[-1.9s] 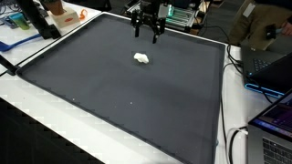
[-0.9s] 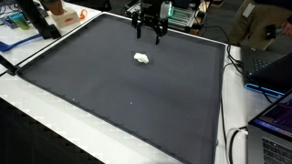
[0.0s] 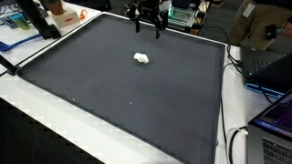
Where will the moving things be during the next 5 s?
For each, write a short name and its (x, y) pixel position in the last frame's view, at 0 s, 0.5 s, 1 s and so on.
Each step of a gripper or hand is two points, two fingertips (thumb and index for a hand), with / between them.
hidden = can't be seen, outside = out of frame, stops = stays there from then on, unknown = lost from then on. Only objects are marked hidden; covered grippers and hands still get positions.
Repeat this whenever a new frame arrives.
human hand: (276, 31)/(278, 37) (276, 30)/(278, 37) (278, 30)/(280, 36) (278, 31)/(281, 37) (278, 32)/(281, 37) (279, 31)/(282, 36) (282, 30)/(284, 35) stops
gripper: (138, 32)/(157, 38) (138, 27)/(158, 33) (137, 29)/(157, 36) (136, 33)/(155, 40) (131, 30)/(150, 38) (128, 37)/(147, 45) (126, 45)/(145, 55) (125, 49)/(144, 58) (125, 55)/(143, 64) (128, 54)/(145, 63) (130, 54)/(147, 63)

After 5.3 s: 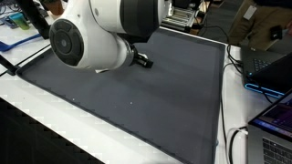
human hand: (283, 30)/(285, 35) (275, 31)/(279, 37) (270, 31)/(276, 36) outside outside outside outside (277, 33)/(281, 38) (272, 32)/(277, 37) stops
gripper: (130, 53)/(147, 62) (126, 46)/(143, 55) (129, 41)/(147, 50) (135, 42)/(151, 50) (135, 41)/(151, 48) (132, 44)/(149, 50) (134, 35)/(150, 40) (137, 27)/(154, 31) (139, 27)/(155, 31) (142, 21)/(158, 24) (139, 15)/(156, 18)

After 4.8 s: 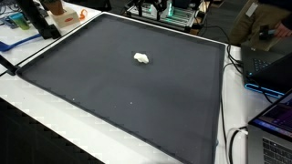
human hand: (270, 31)/(275, 36) (271, 33)/(276, 37) (265, 26)/(267, 32) (242, 11)/(243, 17) outside outside outside outside (229, 4)/(230, 10) (216, 4)/(218, 10) (202, 5)/(204, 9)
gripper: (141, 17)/(157, 20) (137, 13)/(155, 16) (139, 13)/(160, 14) (138, 12)/(159, 14) (154, 12)/(175, 10) outside outside outside outside outside outside

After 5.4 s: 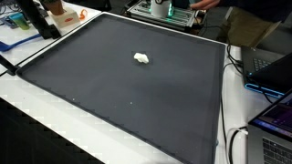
teal measuring scoop: (195, 1) (187, 4) (179, 6) (171, 9) (154, 19) (144, 25) (142, 27) (146, 29) (143, 37) (139, 45) (138, 47)
human hand: (191, 5)/(193, 8) outside outside outside outside (285, 27)/(282, 33) (284, 26)/(282, 32) (284, 26)/(281, 32) (283, 25)/(281, 31) stops
gripper: outside outside outside outside outside (139, 1)/(151, 4) (138, 3)/(149, 3) (141, 9)/(151, 7) (136, 23)/(145, 21) (137, 30)/(145, 28) (136, 33)/(144, 31)

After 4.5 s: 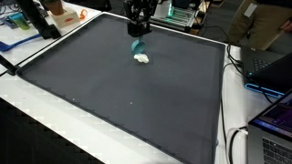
teal measuring scoop: (139, 46) (138, 47) (137, 49) (134, 35) (139, 19) (161, 7) (167, 6) (175, 5) hidden hidden hidden
human hand: (282, 24)/(280, 29) (282, 24)/(280, 29) (282, 24)/(280, 29) (280, 27)/(281, 31) (279, 29)/(282, 34) outside (235, 14)/(236, 21) (187, 5)/(188, 13) (224, 8)/(225, 13) outside outside
gripper: (137, 30)/(145, 28) (136, 33)/(144, 31) (135, 35)/(143, 33) (125, 19)/(134, 18) outside outside outside outside outside outside outside

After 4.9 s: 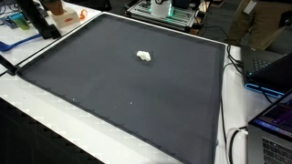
gripper: outside outside (148, 11)/(166, 19) (146, 24)/(159, 35) (148, 29)/(162, 39) (147, 36)/(160, 45) (147, 38)/(158, 47) (148, 42)/(159, 51) (148, 42)/(159, 52) (148, 42)/(159, 51) (145, 42)/(155, 51)

